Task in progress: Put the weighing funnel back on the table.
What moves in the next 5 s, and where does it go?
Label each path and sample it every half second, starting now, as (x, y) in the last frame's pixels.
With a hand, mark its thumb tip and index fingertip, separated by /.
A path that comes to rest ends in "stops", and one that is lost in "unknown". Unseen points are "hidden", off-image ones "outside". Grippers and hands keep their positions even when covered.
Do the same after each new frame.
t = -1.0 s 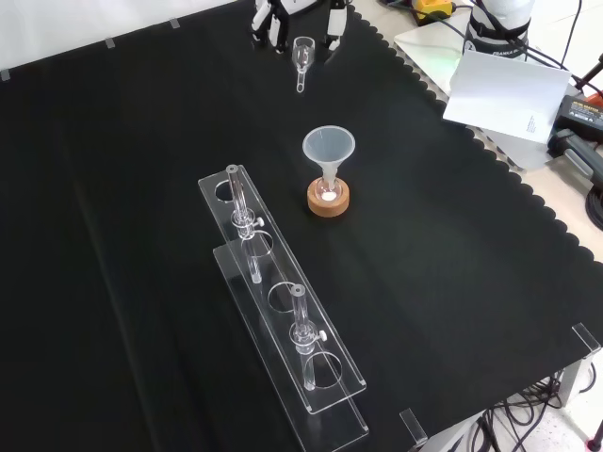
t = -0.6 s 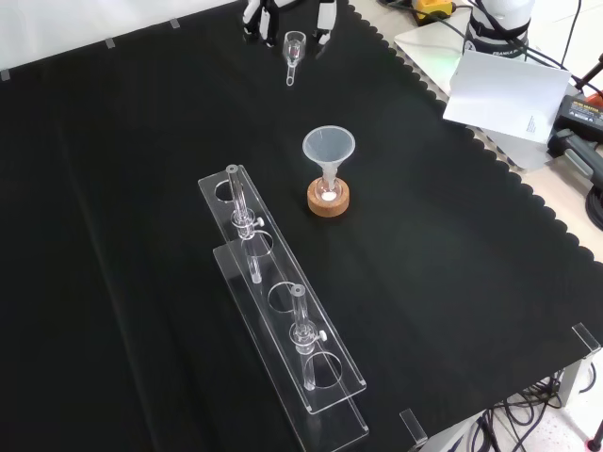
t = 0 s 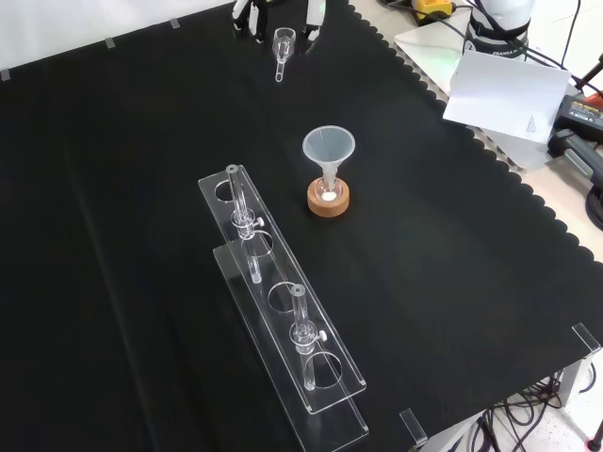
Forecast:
clear glass weighing funnel: (283, 50) (270, 58) (247, 75) (234, 111) (229, 138) (226, 156) (222, 167) (220, 172) (218, 178) (217, 181) (219, 185)
five-fingered robot hand: (299, 48)/(269, 45) (285, 56)/(257, 54) (262, 73)/(235, 72) (249, 109)/(223, 109) (242, 134)/(217, 136) (239, 152)/(215, 153) (235, 164)/(211, 165) (232, 169)/(208, 171) (230, 175)/(206, 177) (229, 178)/(205, 180) (231, 182)/(207, 184)

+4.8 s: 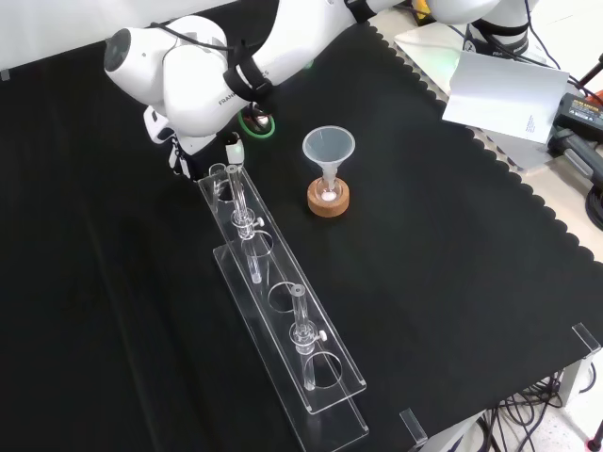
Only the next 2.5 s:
five-fingered robot hand: (230, 180)/(205, 182) (234, 186)/(208, 186) (237, 182)/(194, 185) (240, 177)/(179, 184) (242, 155)/(177, 157) (251, 128)/(185, 121)

